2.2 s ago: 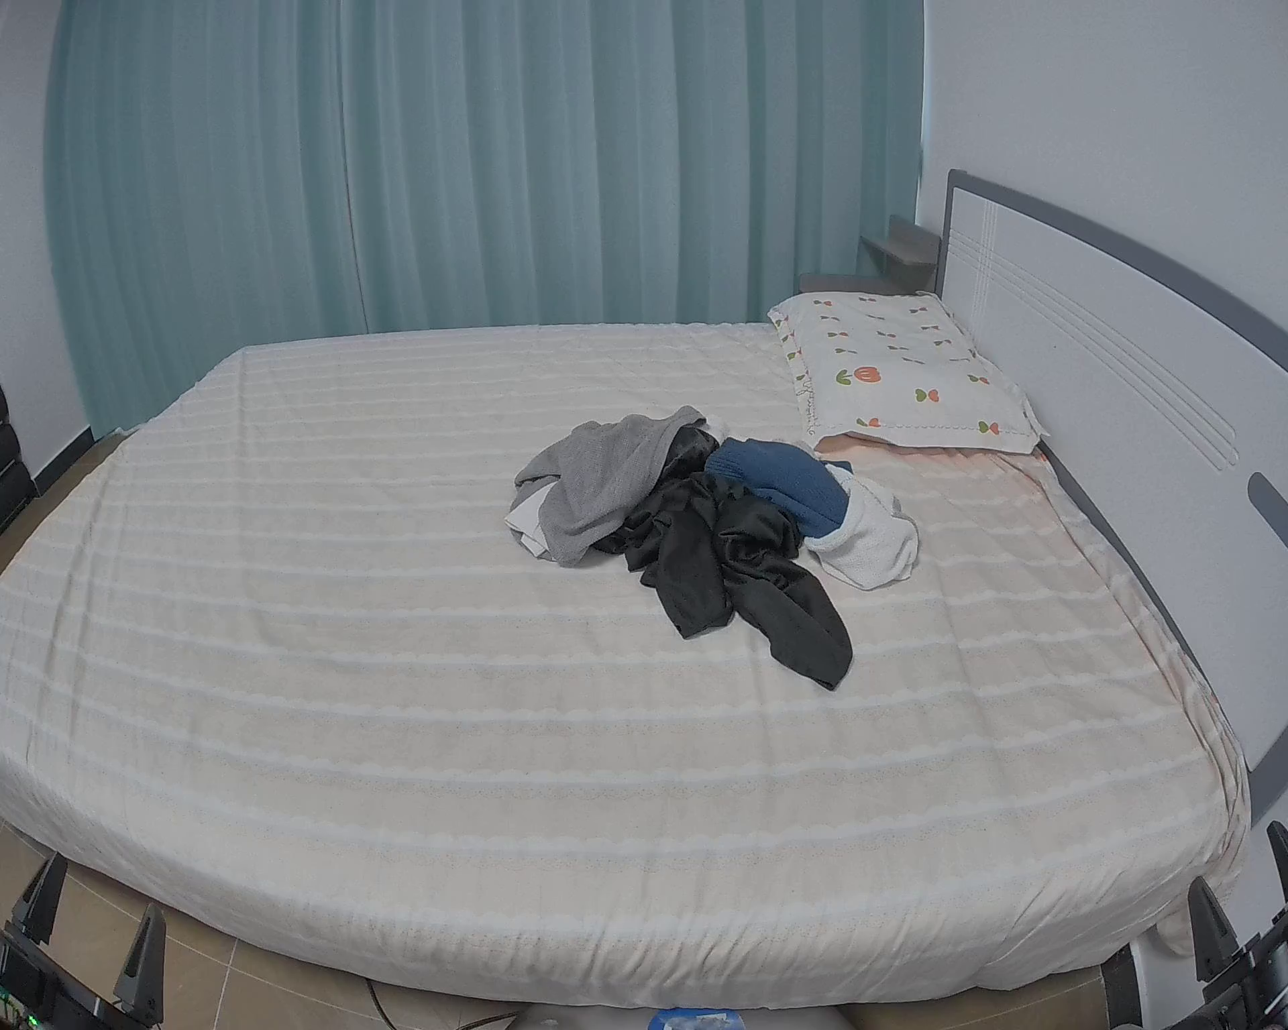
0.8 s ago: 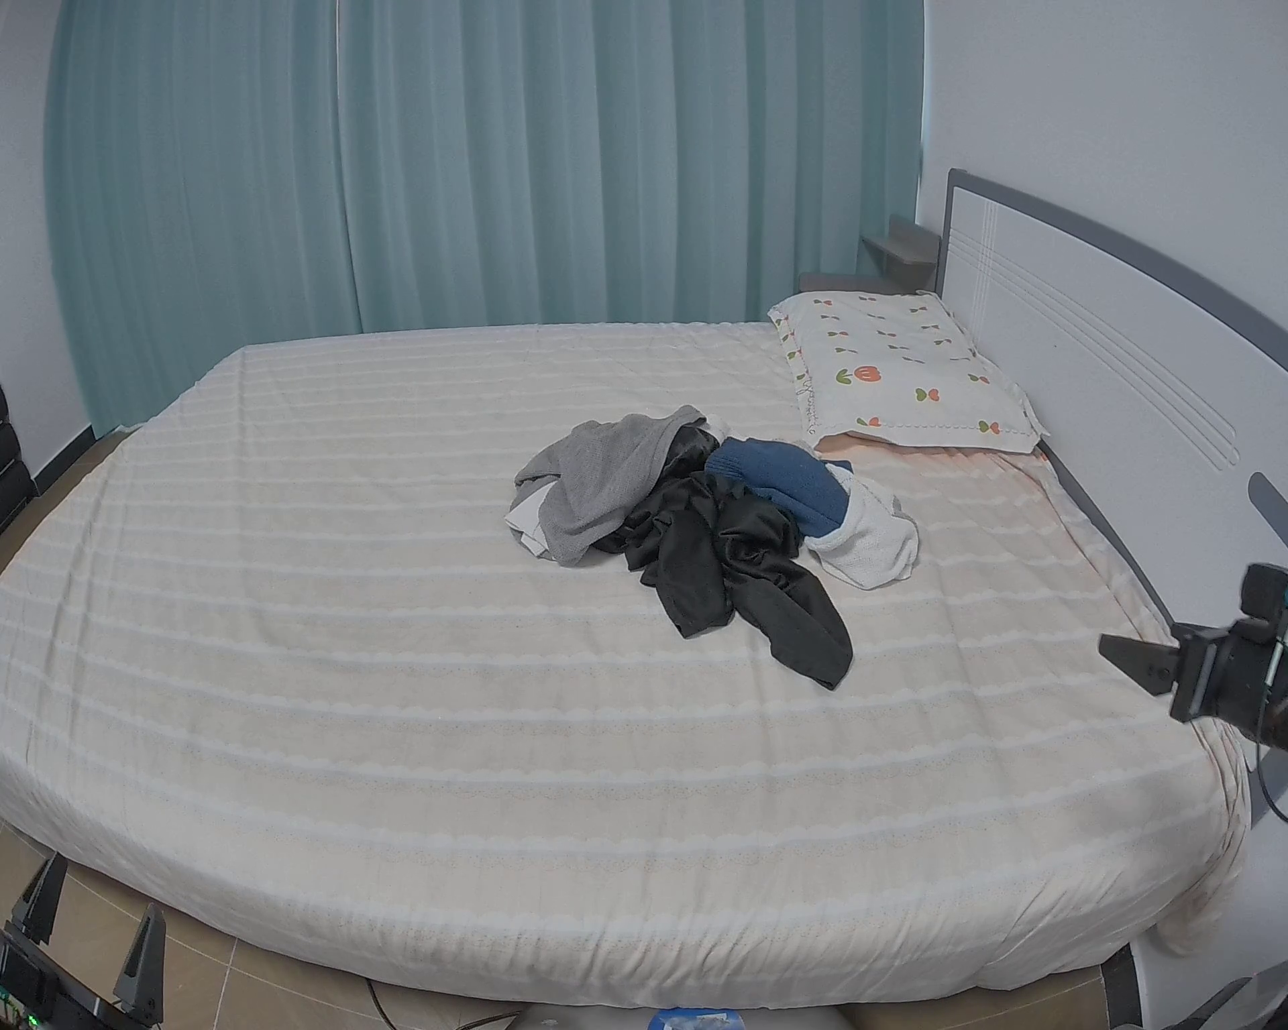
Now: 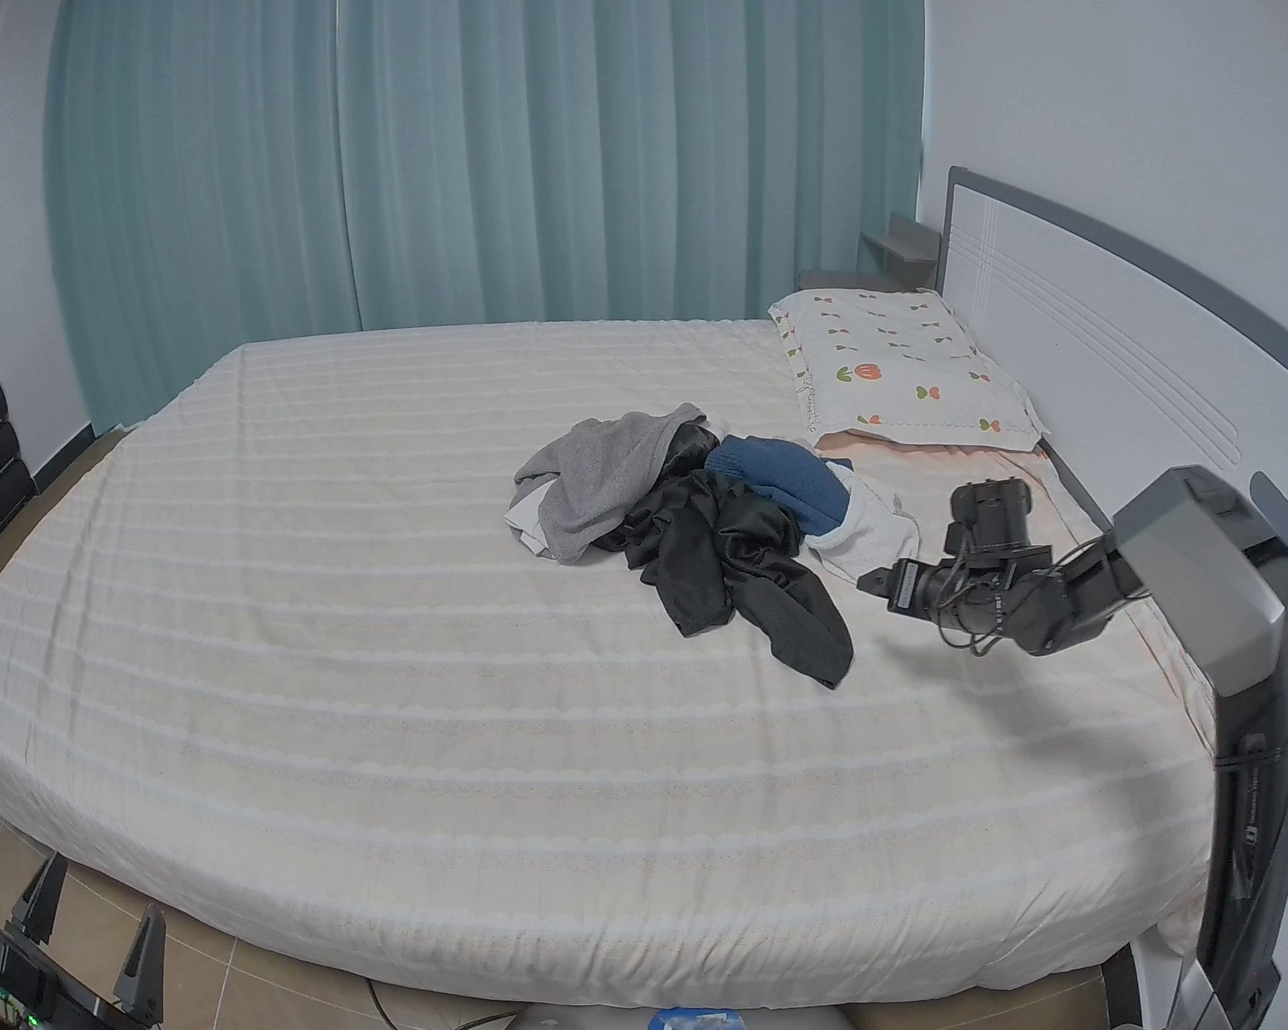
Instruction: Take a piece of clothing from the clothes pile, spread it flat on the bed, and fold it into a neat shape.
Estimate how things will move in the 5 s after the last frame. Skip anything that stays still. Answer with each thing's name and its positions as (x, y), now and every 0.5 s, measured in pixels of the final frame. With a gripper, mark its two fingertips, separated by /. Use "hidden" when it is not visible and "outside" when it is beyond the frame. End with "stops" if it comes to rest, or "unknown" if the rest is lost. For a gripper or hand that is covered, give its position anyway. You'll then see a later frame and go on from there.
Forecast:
black T-shirt: (732, 565) (732, 565) (734, 564) (743, 578) (770, 581) (805, 577) (837, 577) (833, 583) (829, 589) (829, 558) (831, 542)
robot's left gripper: (64, 858)/(155, 909) (64, 858)/(155, 909) (64, 858)/(155, 909) (64, 858)/(155, 909) (64, 858)/(155, 909) (67, 858)/(158, 911) (32, 791)/(103, 851) (180, 727)/(262, 775) (381, 716)/(479, 750) (582, 710)/(677, 740) (635, 678)/(723, 699)
robot's right gripper: (854, 578)/(925, 598) (785, 628)/(853, 645) (830, 612)/(836, 614) (837, 641)/(842, 643) (878, 558)/(883, 562) (928, 386)/(931, 393) (957, 336)/(959, 343) (947, 345)/(949, 352) (937, 344)/(940, 352) (929, 300)/(932, 308) (936, 260)/(938, 268)

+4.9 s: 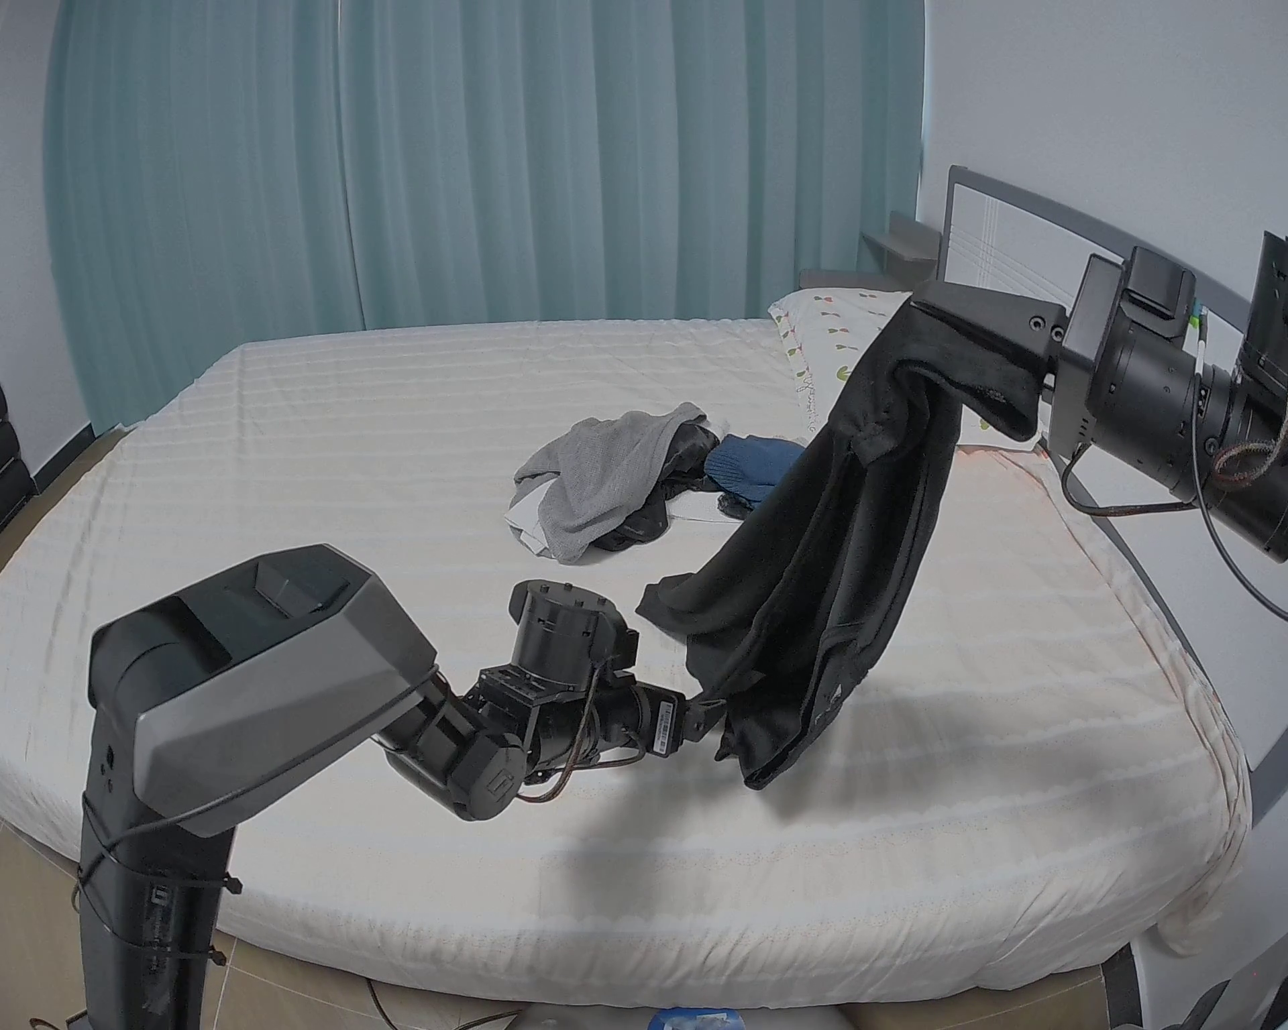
black T-shirt: (829, 543) (839, 535) (839, 559) (833, 628) (801, 543) (757, 646) (743, 684) (742, 672) (761, 661) (779, 650) (769, 659)
robot's left gripper: (629, 677)/(719, 701) (651, 684)/(735, 696) (693, 687)/(697, 686) (625, 584)/(630, 581) (490, 445)/(494, 441) (556, 561)/(560, 557) (590, 653)/(594, 649) (593, 639)/(597, 635) (574, 618)/(578, 613) (552, 591)/(556, 586) (543, 598)/(547, 593)
robot's right gripper: (932, 269)/(934, 277) (937, 241)/(939, 250) (945, 276)/(947, 284) (945, 341)/(948, 347) (954, 251)/(958, 257) (866, 505)/(871, 510) (863, 568)/(868, 573) (862, 586)/(866, 591) (864, 581)/(869, 585) (878, 539)/(882, 543) (849, 523)/(853, 528)

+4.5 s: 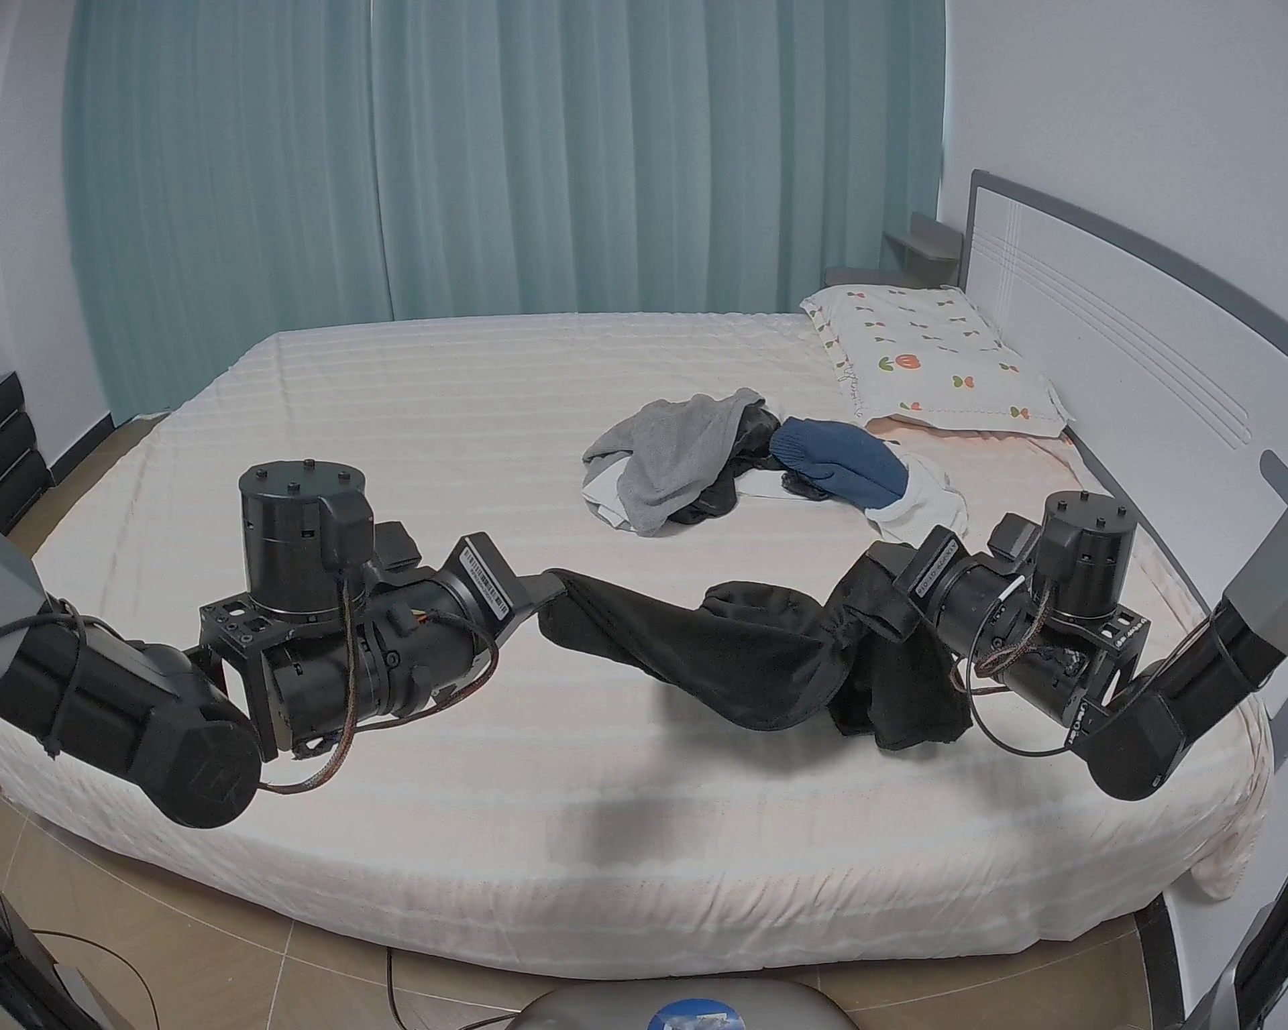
black T-shirt: (779, 650) (769, 659) (759, 668) (767, 673) (775, 676) (780, 671) (789, 653) (783, 592) (764, 554) (746, 564) (737, 628)
robot's left gripper: (552, 591)/(556, 586) (543, 598)/(547, 593) (519, 603)/(523, 598) (518, 611)/(522, 606) (523, 615)/(527, 611) (530, 619)/(534, 615) (503, 621)/(507, 616) (407, 388)/(411, 380) (396, 249)/(400, 242) (460, 353)/(464, 348) (503, 441)/(506, 437)
robot's right gripper: (878, 539)/(882, 543) (849, 523)/(853, 528) (814, 541)/(818, 545) (820, 555)/(824, 560) (838, 542)/(842, 547) (862, 548)/(866, 553) (944, 501)/(948, 507) (1120, 170)/(1122, 181) (1063, 73)/(1067, 82) (957, 189)/(962, 196) (927, 312)/(931, 317)

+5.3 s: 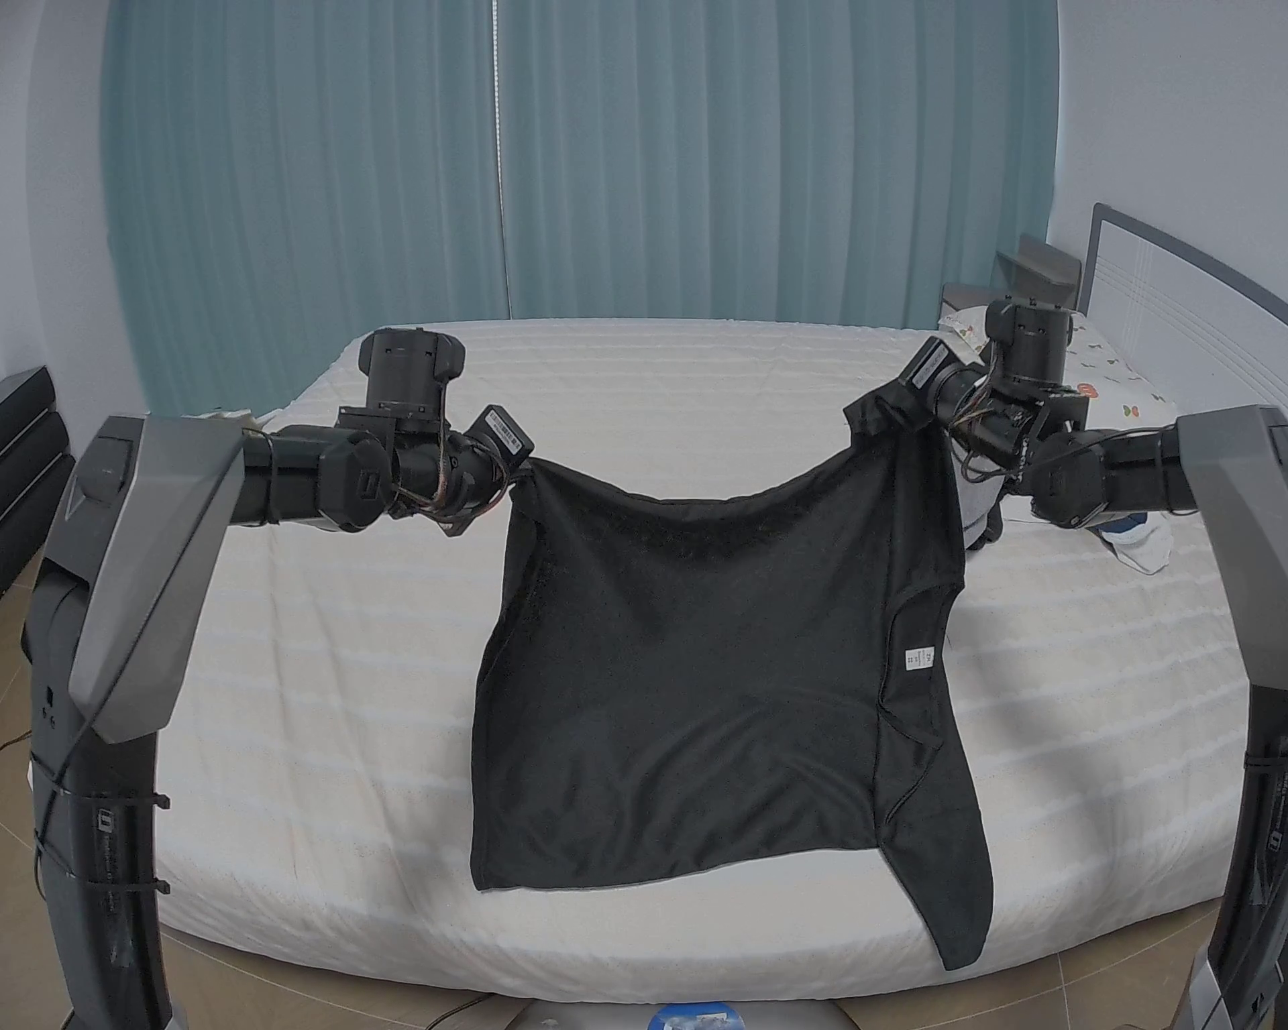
black T-shirt: (739, 674) (735, 718) (735, 728) (735, 728) (735, 723) (730, 716) (717, 711) (704, 706) stops
robot's left gripper: (524, 484)/(528, 480) (529, 562)/(560, 528) (482, 629)/(539, 568) (468, 678)/(529, 613) (453, 741)/(513, 674) (455, 795)/(514, 726) (468, 804)/(528, 734) (443, 824)/(512, 768) (434, 847)/(509, 801) (471, 827)/(485, 819) (455, 831)/(460, 828)
robot's right gripper: (915, 378)/(919, 382) (872, 465)/(917, 500) (924, 527)/(983, 568) (940, 573)/(996, 620) (936, 664)/(993, 710) (930, 700)/(988, 743) (924, 703)/(984, 745) (922, 708)/(983, 749) (924, 710)/(984, 751) (915, 709)/(977, 750) (847, 698)/(913, 735)

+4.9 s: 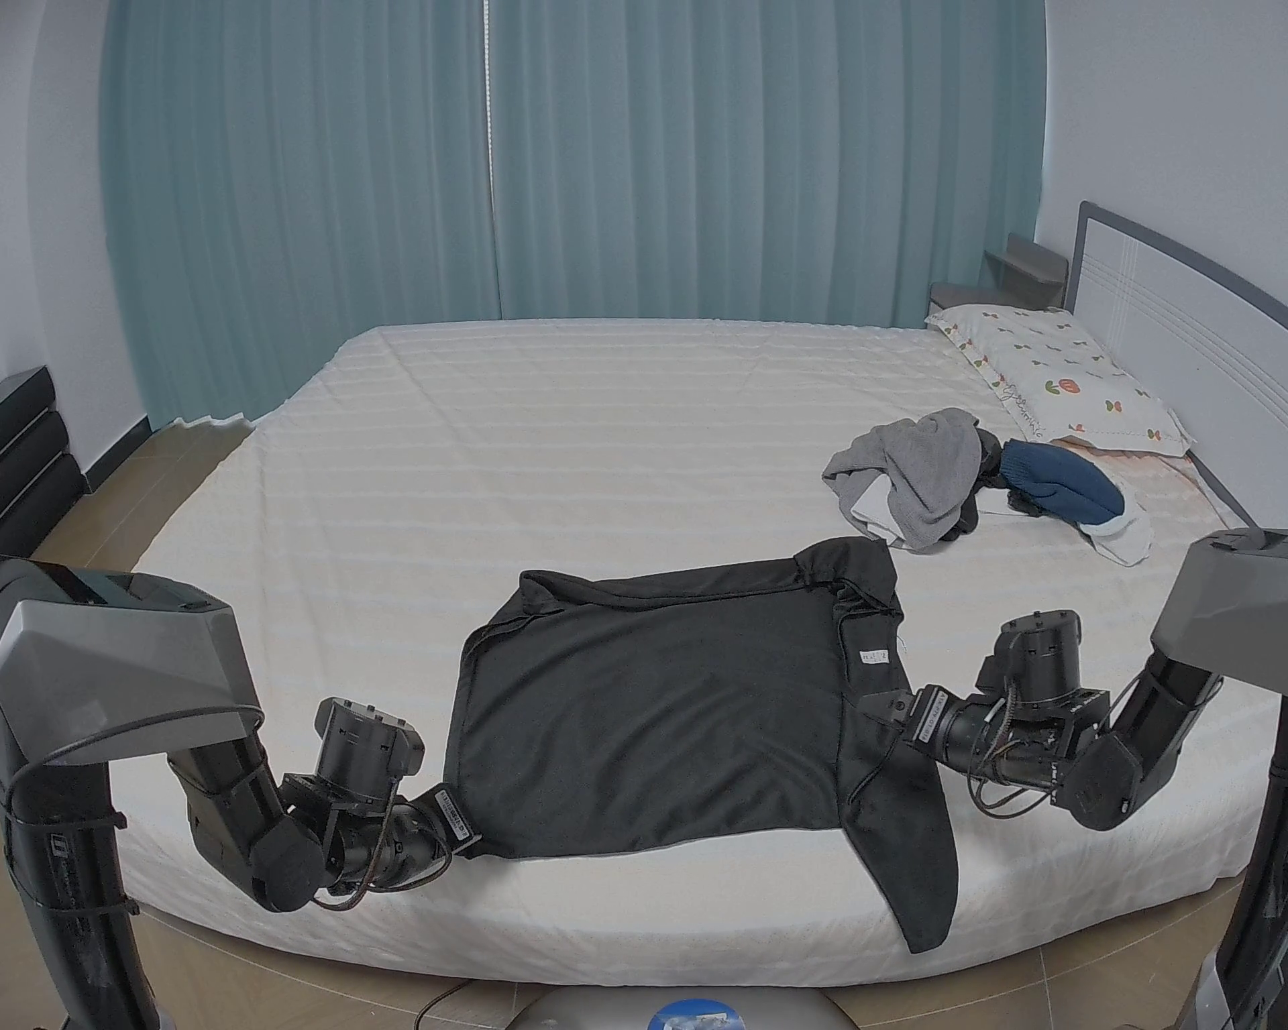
black T-shirt: (704, 706) (703, 706) (704, 706) (713, 707) (731, 710) (741, 710) stops
robot's right gripper: (858, 695)/(924, 733) (829, 712)/(895, 747) (872, 729)/(878, 733) (965, 683)/(969, 686) (1024, 671)/(1027, 674) (1042, 674)/(1045, 676) (1046, 670)/(1059, 684) (1036, 652)/(1082, 700) (1017, 739)/(1070, 774) (990, 777)/(1044, 810) (1015, 807)/(1017, 809)

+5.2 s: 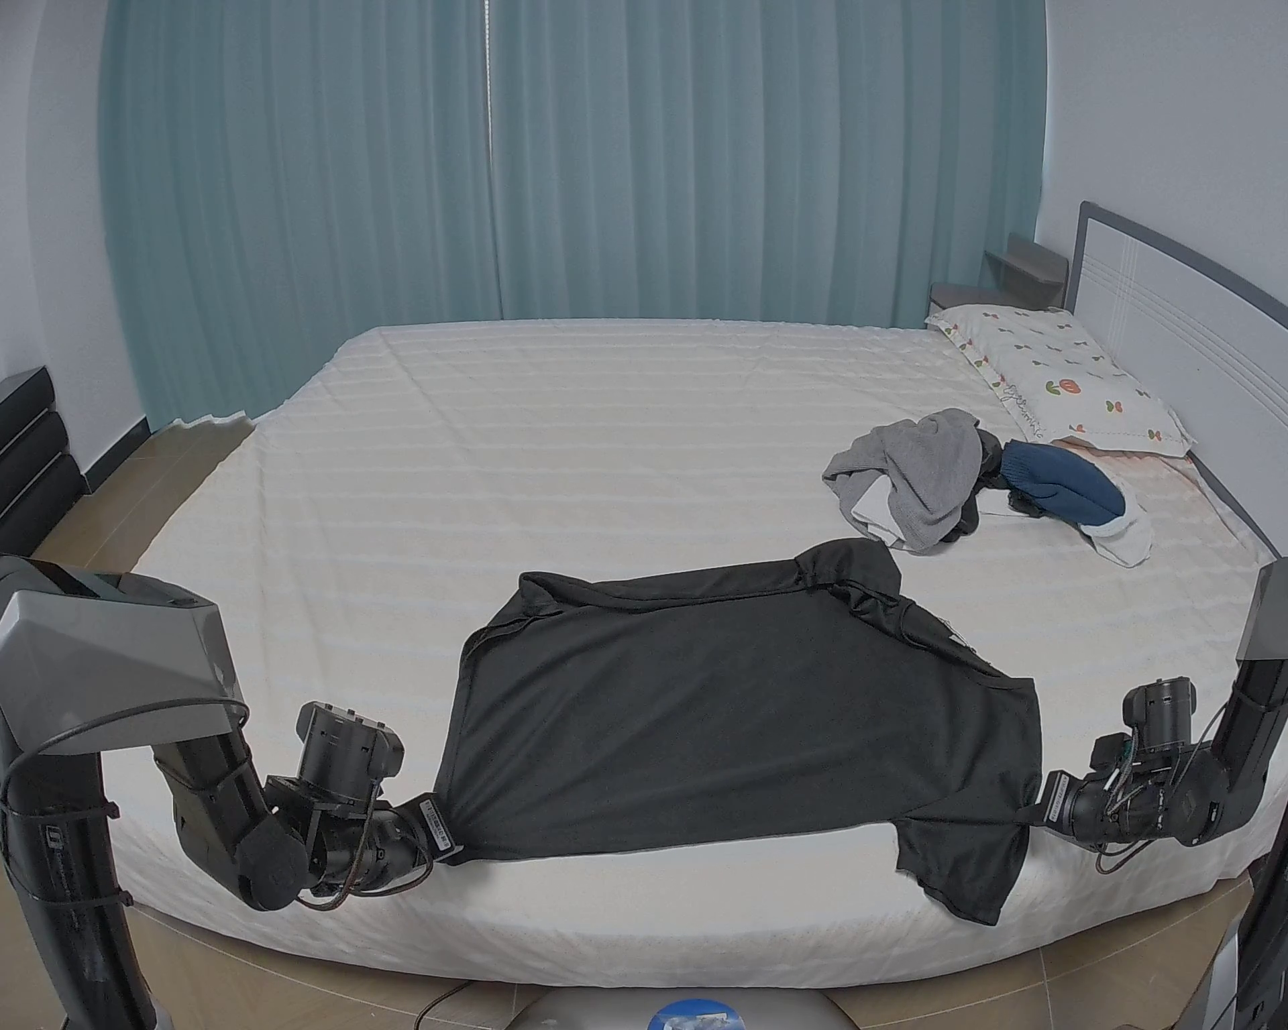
black T-shirt: (743, 716) (734, 745) (732, 751) (732, 755) (732, 766) (724, 783) (711, 792) stops
robot's left gripper: (439, 841)/(444, 839) (395, 877)/(400, 876) (387, 879)/(412, 875) (360, 855)/(446, 834) (359, 829)/(444, 803) (372, 822)/(453, 785) (380, 805)/(457, 760) (416, 705)/(489, 654) (505, 679)/(568, 622) (501, 661)/(558, 604) (431, 578)/(474, 519)
robot's right gripper: (1022, 810)/(1025, 811) (1037, 850)/(1040, 850) (1025, 854)/(1044, 854) (1007, 800)/(1070, 809) (1025, 740)/(1085, 762) (1028, 729)/(1087, 752) (1012, 732)/(1071, 757) (987, 730)/(1043, 762) (983, 731)/(1040, 764) stops

